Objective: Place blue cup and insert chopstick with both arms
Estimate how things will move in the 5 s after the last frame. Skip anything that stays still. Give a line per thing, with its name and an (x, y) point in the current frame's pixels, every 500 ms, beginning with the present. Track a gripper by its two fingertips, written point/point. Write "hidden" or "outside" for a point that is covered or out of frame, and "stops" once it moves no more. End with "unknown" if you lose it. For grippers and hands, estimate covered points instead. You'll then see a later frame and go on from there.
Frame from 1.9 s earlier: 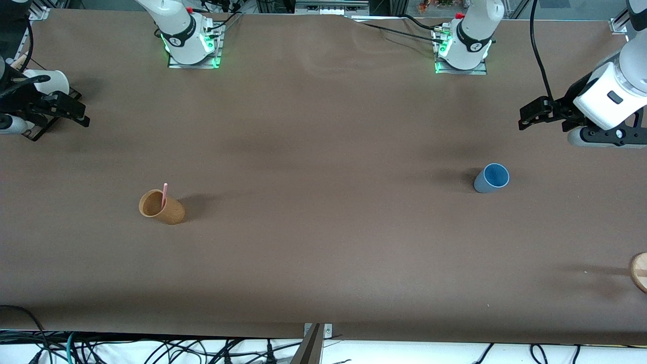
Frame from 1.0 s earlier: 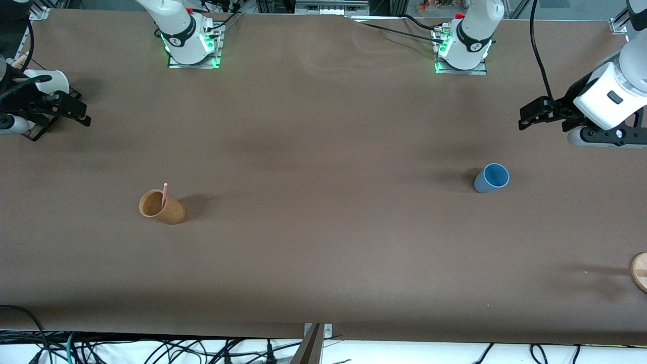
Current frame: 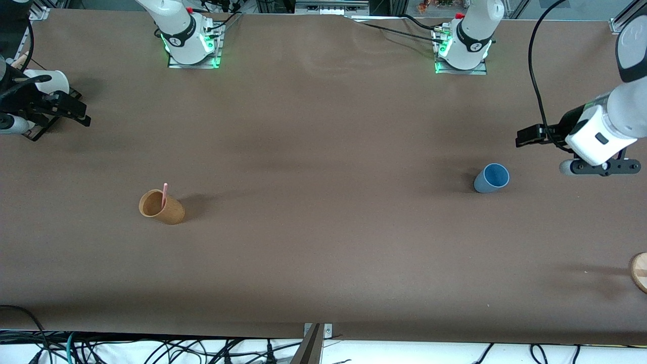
blue cup: (491, 178) (491, 178) (491, 178) (491, 178) (491, 178) (491, 178) (491, 178) (491, 179) (487, 182) (422, 175) (338, 170)
robot's left gripper: (519, 141)/(556, 141) (517, 165)/(552, 167) (516, 171)/(548, 173) (506, 175)/(536, 178) (505, 176)/(535, 179) (499, 175)/(528, 178) (497, 177)/(523, 181) (505, 180)/(510, 181) (503, 179)/(504, 180) (433, 172)/(435, 172) (351, 165)/(353, 165)

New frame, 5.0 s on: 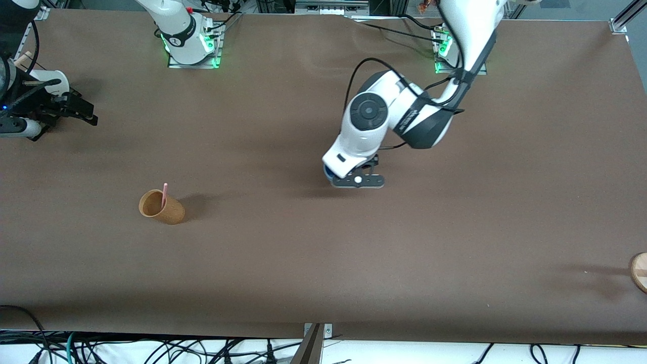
blue cup: (338, 170) hidden hidden hidden hidden hidden (310, 185) stops
robot's left gripper: (351, 165)/(353, 165) (328, 176)/(329, 176) (319, 181)/(321, 181) (311, 182)/(327, 183) (324, 184)/(356, 182) (396, 171)/(434, 169) (503, 156)/(544, 158) (555, 136)/(597, 138) (549, 120)/(590, 122) (540, 122)/(580, 125) (535, 124)/(575, 127)
robot's right gripper: (56, 123)/(94, 122) (81, 134)/(116, 130) (108, 164)/(138, 151) (130, 188)/(151, 163) (144, 205)/(153, 176) (157, 208)/(162, 180) (162, 201)/(164, 188) (161, 198)/(162, 191) (160, 196)/(160, 193) (160, 195)/(160, 192) (156, 190)/(156, 189)

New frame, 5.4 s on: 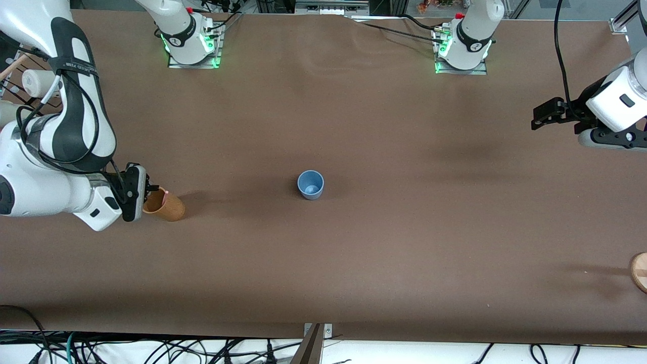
pink chopstick: (161, 193) hidden hidden hidden hidden hidden (150, 181) (215, 177) hidden hidden hidden
robot's right gripper: (155, 188)/(155, 187) (154, 204)/(157, 182) (165, 212)/(168, 184) (167, 202)/(168, 190) (163, 195)/(163, 192) (157, 188)/(157, 185) (147, 181)/(148, 177) (217, 179)/(219, 175) (286, 175)/(288, 172) (301, 179)/(303, 176) (304, 181)/(306, 178)

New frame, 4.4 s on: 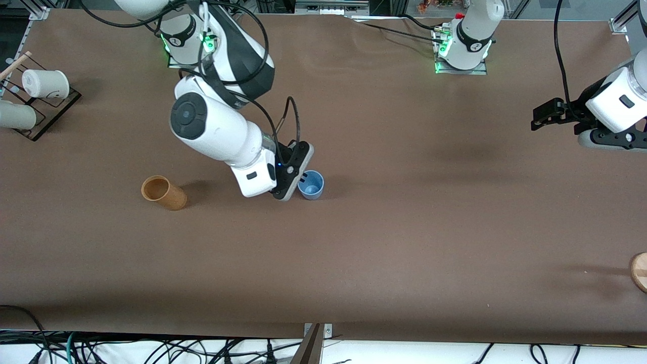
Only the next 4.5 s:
robot's right gripper: (301, 180)/(302, 177) (304, 181)/(306, 178) (304, 177)/(305, 174) (303, 177)/(304, 174) (304, 182)/(307, 178) (292, 190)/(308, 166) (189, 196)/(217, 171) (100, 165)/(136, 150) (102, 137)/(140, 134) unknown

